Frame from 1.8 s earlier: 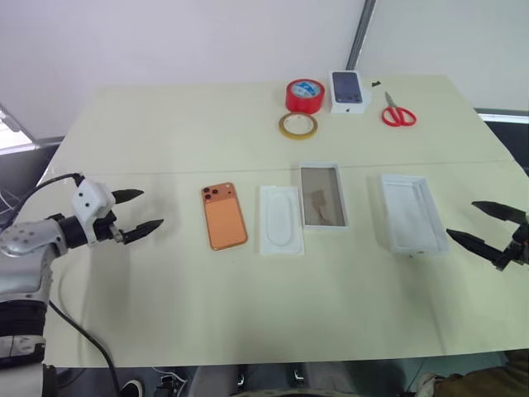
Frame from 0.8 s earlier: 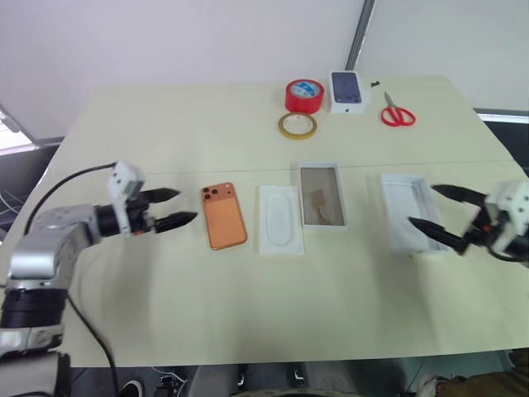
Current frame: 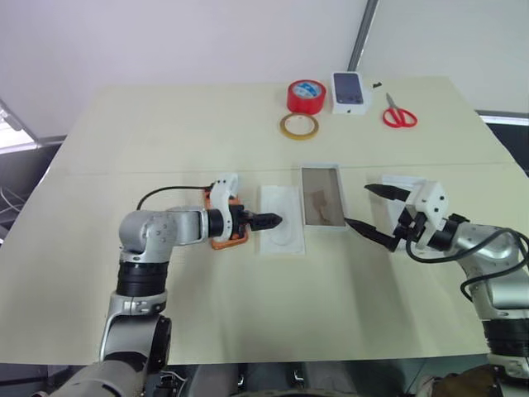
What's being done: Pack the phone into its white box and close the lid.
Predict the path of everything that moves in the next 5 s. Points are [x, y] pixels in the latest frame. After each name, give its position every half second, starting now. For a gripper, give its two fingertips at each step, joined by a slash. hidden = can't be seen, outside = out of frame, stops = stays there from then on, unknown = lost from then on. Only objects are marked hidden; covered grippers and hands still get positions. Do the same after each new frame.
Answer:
white insert tray: [281, 220] [281, 215] [268, 195] [264, 180] [275, 180] [289, 193] [298, 208] [300, 216] [300, 224] stops
white box base with brown interior: [323, 197] [323, 197] [324, 196] [326, 198] [310, 213] [299, 222] [301, 223] stops
left gripper: [283, 219]/[275, 222] [271, 219]/[267, 220] [256, 199]/[253, 200] [251, 185]/[248, 187] [262, 185]/[258, 187] [274, 197]/[271, 199] [286, 211]/[282, 212] [306, 209]/[291, 214] [296, 186]/[285, 193] [267, 182]/[270, 195] [238, 179]/[255, 197]
right gripper: [364, 187]/[344, 218] [359, 190]/[339, 222] [337, 201]/[322, 233] [321, 218]/[312, 237] [299, 242]/[296, 249] [322, 239]/[318, 253] [356, 219]/[348, 238] [359, 208]/[349, 224] [323, 202]/[323, 205] [315, 213]/[314, 217] [307, 225]/[306, 228]

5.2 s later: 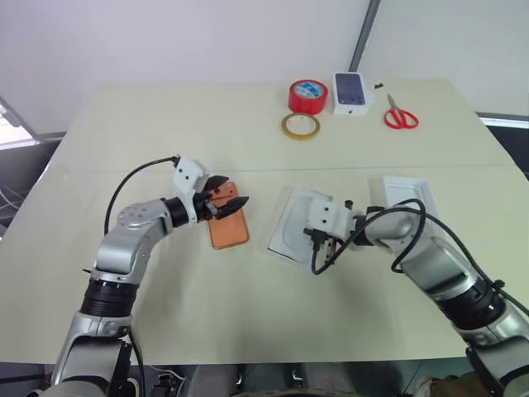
white insert tray: [300, 226] [300, 226] [301, 226] [303, 227] [302, 227] [323, 236] [321, 236] stops
white box base with brown interior: [300, 227] [301, 227] [302, 227] [303, 227] [302, 228] [323, 237] [321, 237] stops
left gripper: [229, 178]/[250, 198] [235, 182]/[255, 201] [240, 188]/[260, 209] [261, 208]/[269, 217] [276, 222]/[277, 225] [298, 240]/[298, 243] [289, 234]/[290, 237] [257, 196]/[256, 199] [226, 186]/[221, 190] [218, 198]/[207, 202] [232, 198]/[215, 205]
right gripper: [304, 229]/[303, 232] [304, 222]/[303, 225] [315, 212]/[314, 215] [350, 213]/[349, 215] [341, 224]/[340, 227] [345, 231]/[345, 234] [344, 237]/[344, 241] [330, 204]/[330, 207] [265, 192]/[265, 194] [243, 210]/[243, 213] [244, 216]/[244, 219]

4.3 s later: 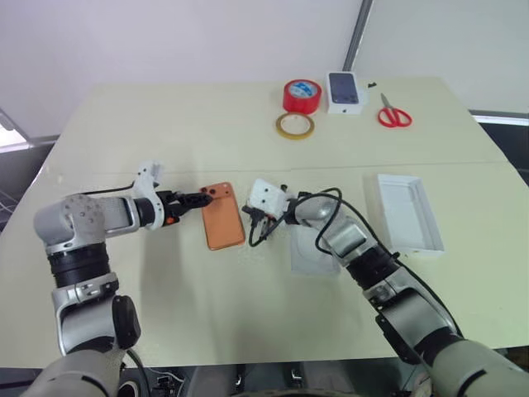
orange phone: [225, 216] [226, 214] [226, 212] [225, 212] [224, 214] [225, 213] [226, 206] [231, 199] [233, 199] [234, 200] [237, 192]
white insert tray: [316, 234] [317, 235] [318, 236] [318, 236] [318, 236] [318, 236] [318, 236] [318, 236] [318, 236] [316, 236] [292, 222]
white box base with brown interior: [316, 235] [317, 236] [318, 237] [318, 237] [318, 237] [318, 237] [318, 237] [318, 237] [318, 237] [316, 237] [292, 223]
left gripper: [212, 198]/[203, 201] [226, 198]/[212, 204] [238, 200]/[219, 206] [239, 207]/[224, 211] [236, 217]/[229, 219] [235, 219]/[231, 221] [236, 209]/[233, 211] [241, 204]/[237, 207] [243, 204]/[239, 207] [244, 206]/[240, 209] [247, 198]/[243, 201]
right gripper: [242, 208]/[242, 210] [244, 214]/[244, 216] [244, 218]/[244, 220] [243, 219]/[243, 221] [243, 219]/[243, 221] [248, 214]/[248, 217] [258, 204]/[257, 210] [296, 241]/[296, 276] [301, 266]/[303, 286] [306, 272]/[306, 280] [281, 253]/[281, 258]

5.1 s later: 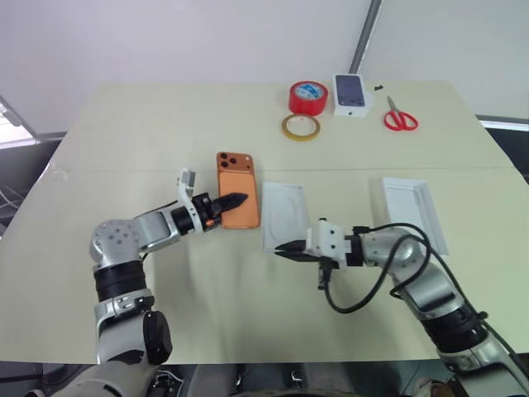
orange phone: [238, 190] [248, 186] [276, 211] [278, 211] [276, 211] [279, 213] [281, 214] [283, 216] [314, 227] [343, 238] [354, 241]
white insert tray: [286, 218] [280, 216] [280, 218] [283, 218] [280, 218] [281, 218] [283, 218] [283, 218] [315, 229] [344, 240] [355, 242]
white box base with brown interior: [286, 219] [280, 217] [280, 218] [283, 218] [280, 218] [281, 218] [283, 218] [283, 218] [315, 229] [344, 240] [355, 242]
white box lid with orange phone picture: [415, 218] [415, 218] [415, 218] [417, 220] [417, 220] [417, 220] [417, 220] [417, 220] [422, 223] [427, 225] [427, 225]
left gripper: [248, 195]/[244, 198] [258, 191]/[254, 194] [286, 217]/[282, 219] [291, 211]/[283, 215] [297, 209]/[279, 216] [281, 208]/[269, 213] [265, 207]/[259, 211] [258, 208]/[257, 211] [289, 219]/[288, 222] [318, 229]/[317, 232] [327, 232]/[326, 235]
right gripper: [274, 248]/[274, 253] [279, 235]/[276, 255] [337, 208]/[326, 235] [336, 200]/[323, 227] [331, 201]/[318, 227] [325, 204]/[317, 222] [319, 206]/[316, 216] [310, 213]/[309, 215] [338, 223]/[338, 226] [366, 235]/[366, 238] [376, 236]/[376, 239]

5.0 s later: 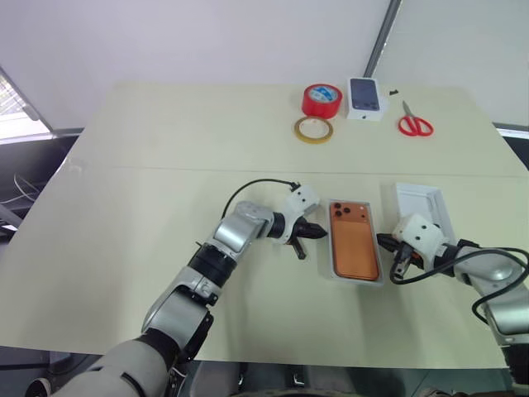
orange phone: [354, 241] [354, 241] [349, 238] [348, 237] [348, 237] [348, 237] [348, 237] [348, 237] [348, 237] [348, 237] [342, 234]
white insert tray: [355, 242] [355, 242] [350, 240] [349, 239] [349, 239] [349, 239] [349, 239] [349, 239] [349, 239] [349, 239] [343, 236]
white box base with brown interior: [355, 242] [355, 242] [350, 240] [349, 239] [349, 239] [349, 239] [349, 239] [349, 239] [349, 239] [349, 239] [343, 236]
white box lid with orange phone picture: [427, 225] [427, 225] [426, 222] [431, 222] [431, 222] [431, 222] [431, 222] [431, 221] [431, 220] [430, 216] [388, 153]
left gripper: [327, 232]/[326, 235] [327, 232]/[326, 235] [309, 223]/[308, 225] [277, 203]/[280, 210] [252, 196]/[266, 224] [265, 202]/[275, 238] [271, 205]/[279, 244] [272, 209]/[282, 249] [273, 208]/[284, 246] [274, 204]/[284, 243] [271, 196]/[283, 232]
right gripper: [376, 236]/[376, 239] [375, 234]/[375, 237] [384, 239]/[384, 241] [404, 233]/[398, 240] [423, 195]/[395, 215] [422, 221]/[392, 233] [410, 224]/[384, 227] [408, 225]/[386, 228] [405, 222]/[400, 221] [403, 216]/[398, 213] [373, 154]/[369, 155]

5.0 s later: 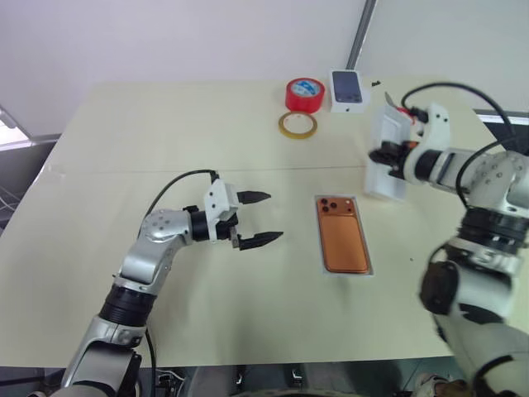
white box base with brown interior: [343, 236] [339, 235] [338, 234] [342, 236] [345, 237] [349, 238] stops
white box lid with orange phone picture: [388, 153] [334, 174] [306, 200] [305, 221] [317, 224] [340, 232] [342, 236] [348, 235] stops
left gripper: [271, 196]/[283, 232] [263, 178]/[279, 210] [264, 189]/[275, 207] [283, 214]/[284, 218] [306, 213]/[307, 217] [348, 215]/[349, 218] [298, 213]/[298, 217] [312, 224]/[313, 227] [325, 229]/[326, 232] [324, 218]/[324, 220] [323, 206]/[323, 208]
right gripper: [373, 154]/[369, 155] [327, 177]/[323, 175] [303, 205]/[299, 201] [301, 224]/[297, 220] [324, 216]/[317, 210] [406, 175]/[385, 178] [377, 208]/[374, 209] [376, 213]/[374, 215] stops

